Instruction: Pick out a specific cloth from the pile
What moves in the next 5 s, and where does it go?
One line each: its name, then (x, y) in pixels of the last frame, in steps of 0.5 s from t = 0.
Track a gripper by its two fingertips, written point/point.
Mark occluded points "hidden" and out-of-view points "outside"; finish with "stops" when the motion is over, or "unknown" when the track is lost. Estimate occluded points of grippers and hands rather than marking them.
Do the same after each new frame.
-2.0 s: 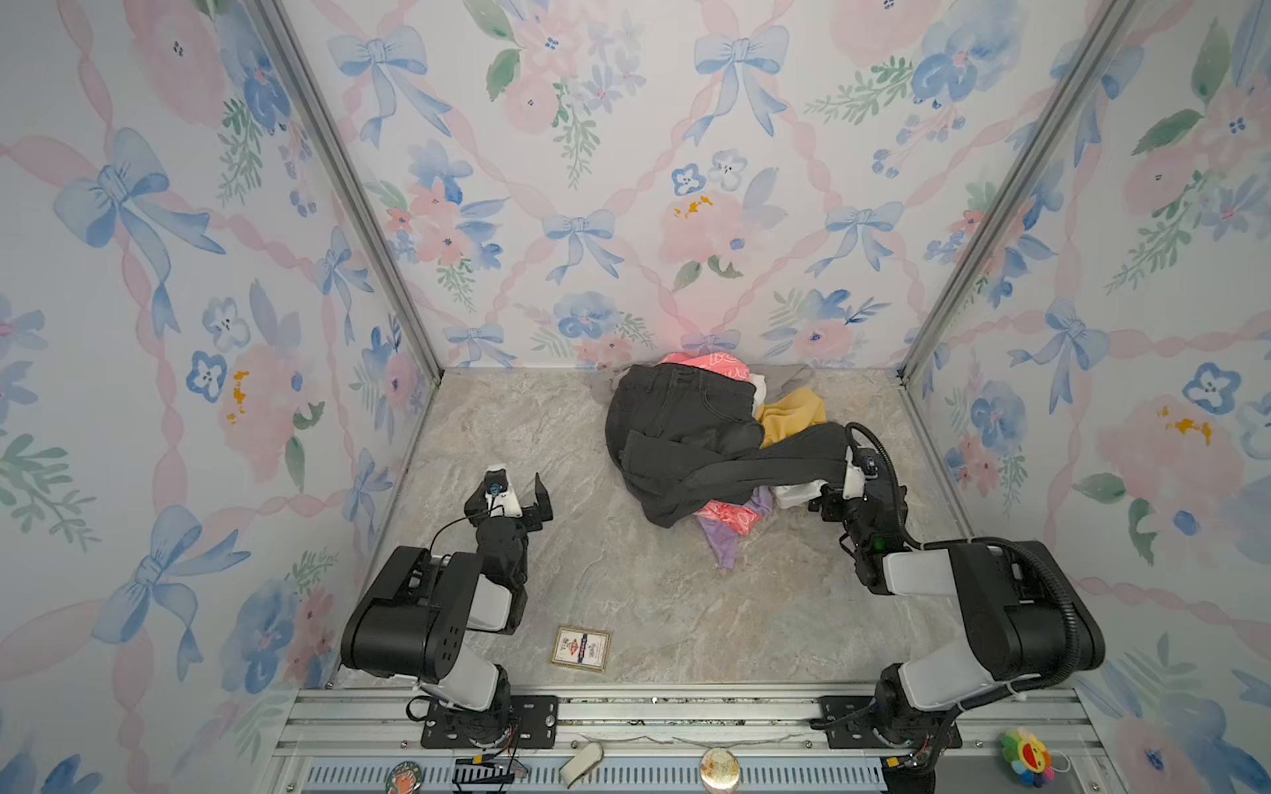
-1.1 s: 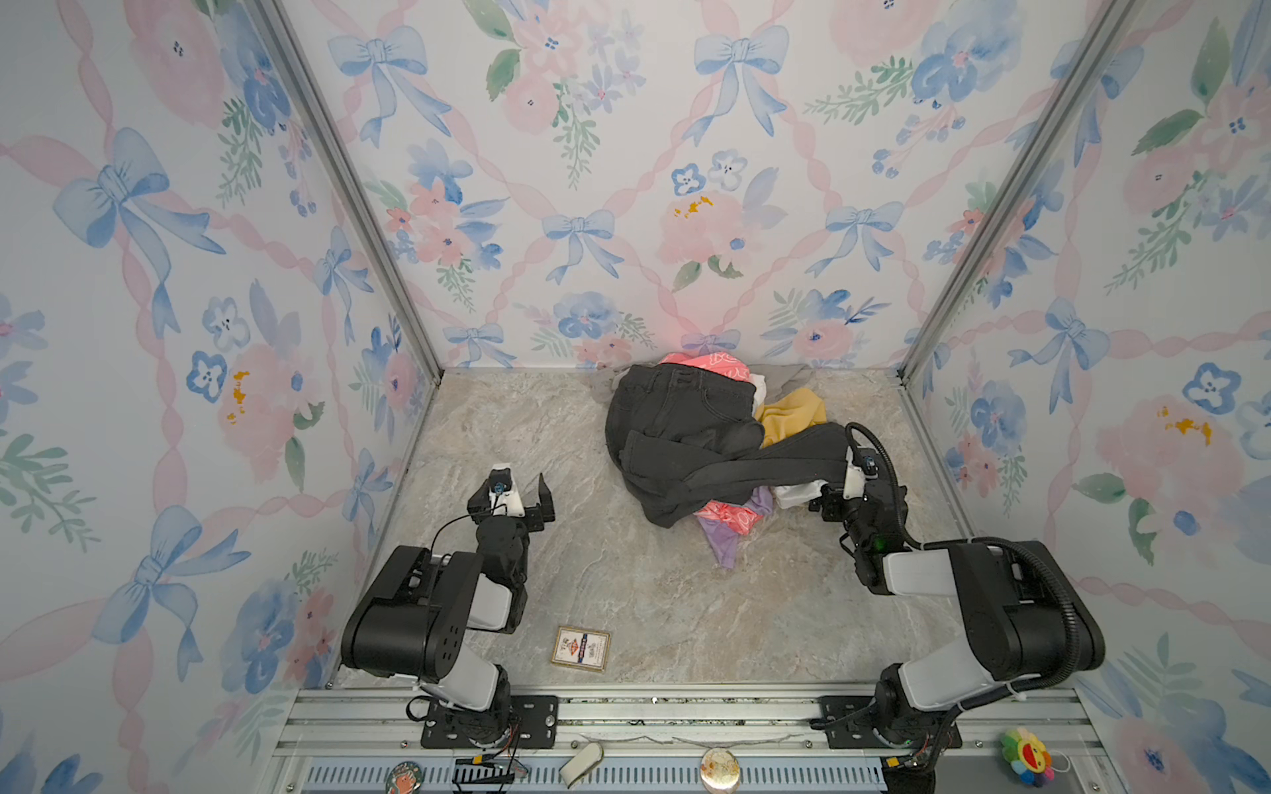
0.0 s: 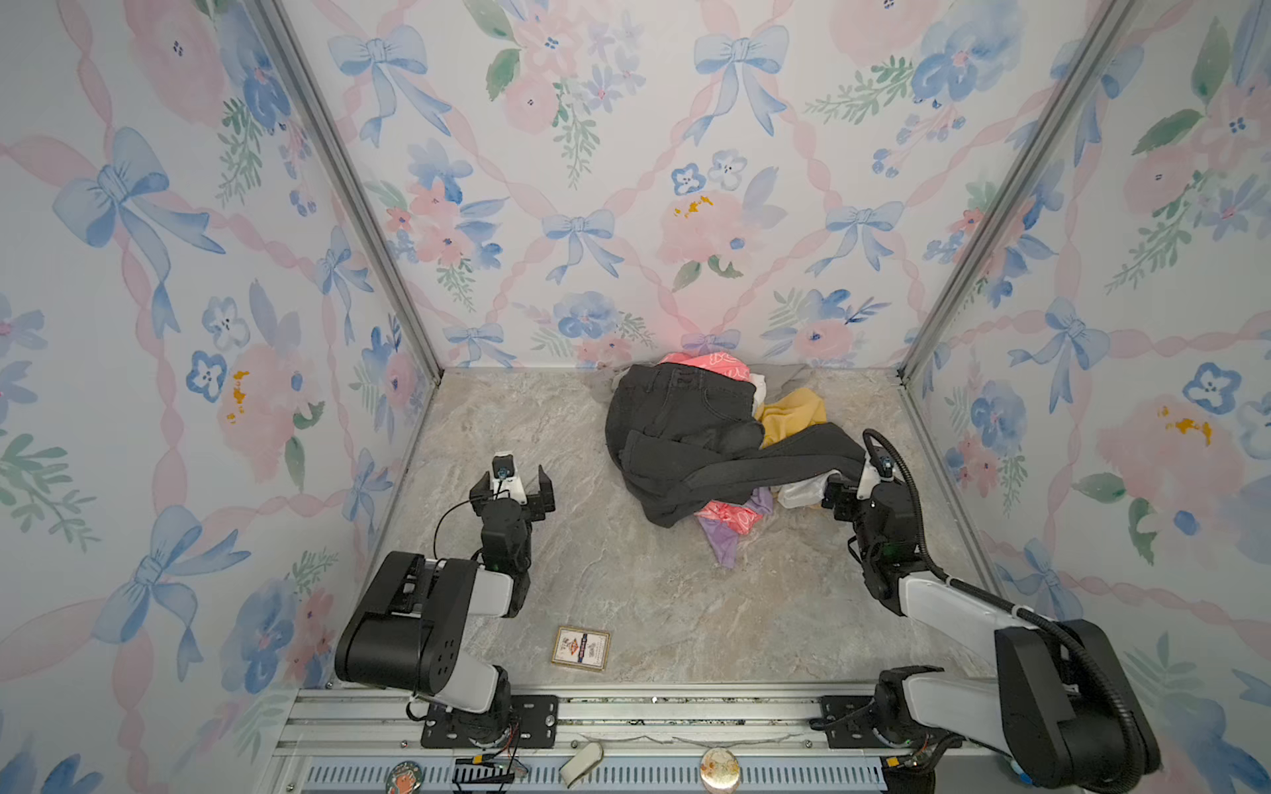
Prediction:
robot's left gripper: (492, 474)/(541, 470) (513, 432)/(566, 425) (581, 436)/(631, 446) (639, 449)/(683, 474) (644, 455)/(686, 482) (636, 451)/(680, 477) stops
robot's right gripper: (833, 472)/(886, 478) (877, 485)/(933, 507) (868, 489)/(924, 511) (854, 456)/(911, 475) (815, 445)/(872, 451) (783, 450)/(837, 446) (787, 462)/(841, 460) (763, 380)/(807, 384) (733, 348)/(767, 351) (725, 354)/(756, 357) (720, 366)/(735, 367)

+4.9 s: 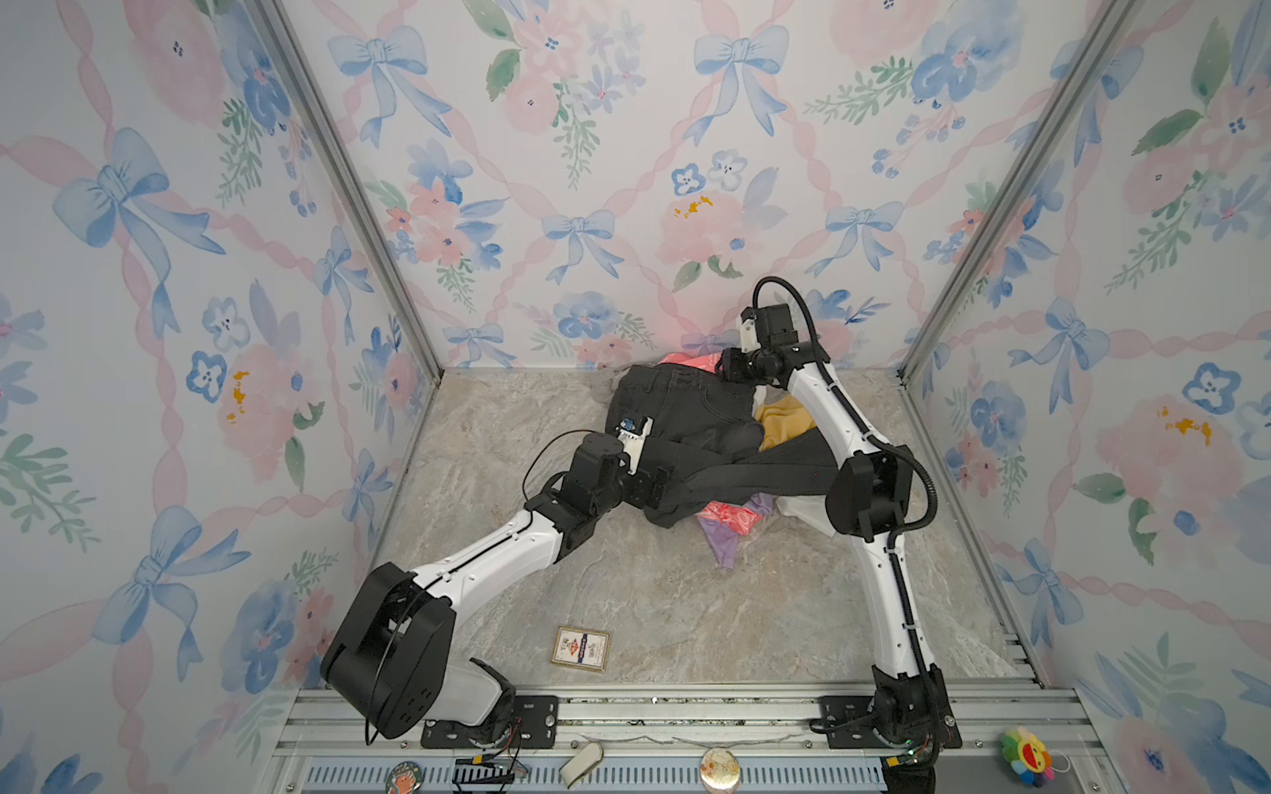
pink patterned cloth: (715, 437) (717, 428) (728, 413) (778, 377) (828, 330) (831, 279) (825, 268) (819, 281) (807, 298) (785, 326) (772, 331)
dark gray trousers: (719, 447) (723, 442) (736, 435) (781, 422) (824, 415) (817, 442) (800, 473) (790, 486) stops
purple cloth: (733, 516) (733, 516) (734, 512) (752, 486) (787, 456) (821, 420) (829, 411) (825, 415) stops
yellow cloth: (790, 419) (792, 419) (799, 419) (845, 425) (902, 437) stops
white cloth: (812, 504) (813, 505) (817, 508) (840, 513) (874, 517) (881, 526) stops
pale floral cloth: (753, 397) (755, 397) (764, 397) (813, 396) (868, 393) stops
light gray cloth: (635, 389) (637, 389) (641, 388) (665, 386) (692, 385) (701, 382) stops
robot's left gripper: (628, 452)/(672, 471) (628, 454)/(671, 473) (625, 454)/(669, 472) (628, 453)/(672, 472) (623, 447)/(668, 460) (643, 384)/(689, 393) (739, 339)/(783, 354) (775, 292)/(825, 313) (770, 288)/(820, 309) (787, 283)/(789, 284) (771, 273)/(773, 274)
robot's right gripper: (717, 367)/(738, 369) (726, 351)/(727, 351) (744, 302)/(745, 302) (842, 253)/(843, 253) (896, 199)/(897, 200) (904, 134)/(905, 135) (888, 127)/(889, 128) (868, 156)/(868, 156) (840, 211)/(841, 211) (814, 269)/(814, 269) (799, 316)/(801, 317)

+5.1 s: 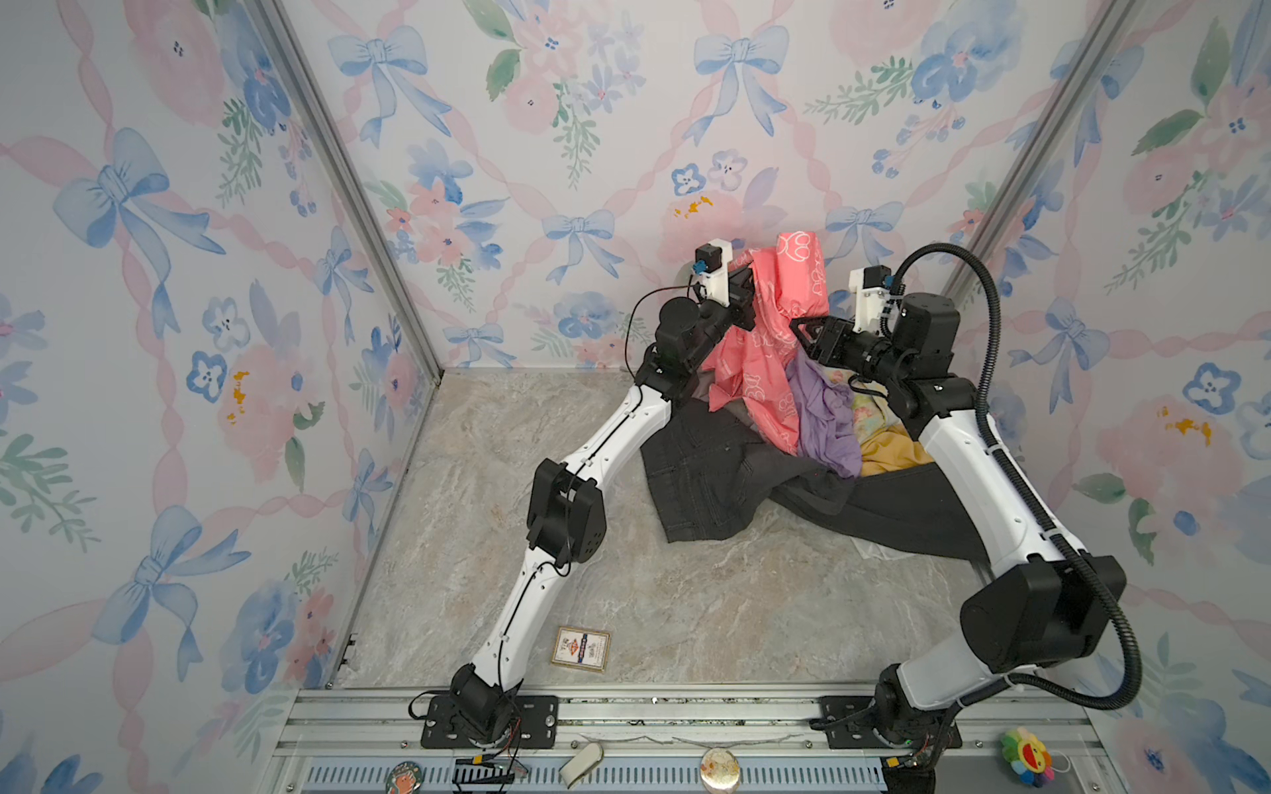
pink patterned cloth: (769, 331) (734, 305) (644, 288) (529, 310) (506, 335) (507, 350) (517, 396) (520, 410) (521, 432) (526, 441) (514, 443)
robot's left gripper: (761, 262)/(762, 263) (718, 223)/(720, 224) (614, 128)/(617, 128) (483, 192)/(486, 192) (440, 228)/(442, 228) (454, 254)/(457, 254) (466, 305)/(468, 305) (471, 356)/(473, 355) (460, 396)/(462, 395) (465, 423)/(467, 422) (444, 421)/(474, 406)
robot's right gripper: (793, 323)/(808, 326) (775, 362)/(811, 364) (750, 386)/(787, 383) (672, 432)/(706, 419) (636, 460)/(670, 439) (639, 468)/(672, 446) stops

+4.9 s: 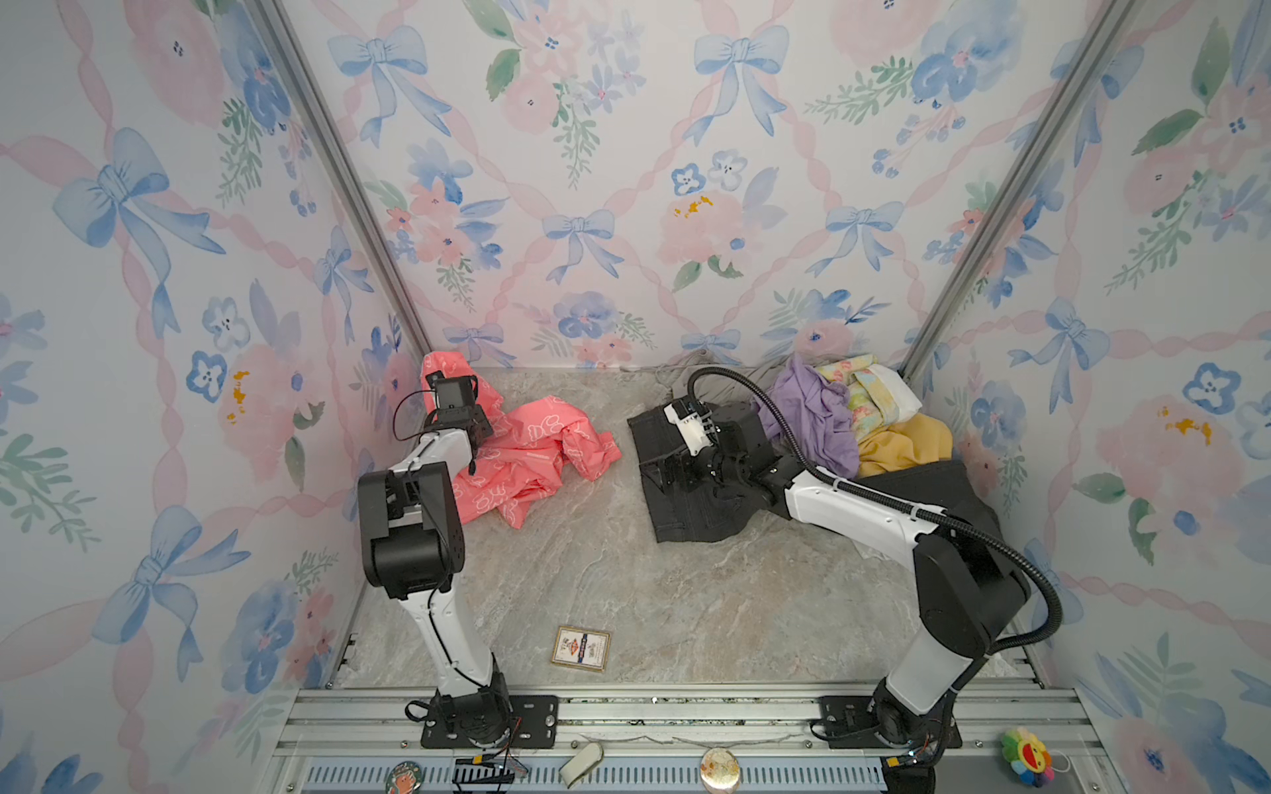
pink patterned cloth: (514, 443) (510, 443) (507, 441) (506, 441) (500, 433) (488, 426) stops
robot's left gripper: (451, 430)/(468, 423) (470, 364)/(521, 348) (554, 406)/(604, 420) (576, 422)/(593, 433) (545, 372)/(548, 372) (489, 373)/(491, 372) (493, 413)/(507, 404) (500, 350)/(548, 337) (495, 434)/(547, 427) (488, 480)/(537, 471) (493, 484)/(544, 479)
robot's right gripper: (642, 467)/(675, 447) (647, 464)/(681, 444) (723, 418)/(763, 416) (727, 426)/(769, 423) (723, 431)/(765, 427) (714, 431)/(756, 428) (717, 426)/(759, 421) (765, 410)/(813, 406) (839, 456)/(894, 464) (844, 480)/(896, 491) (831, 477)/(881, 484)

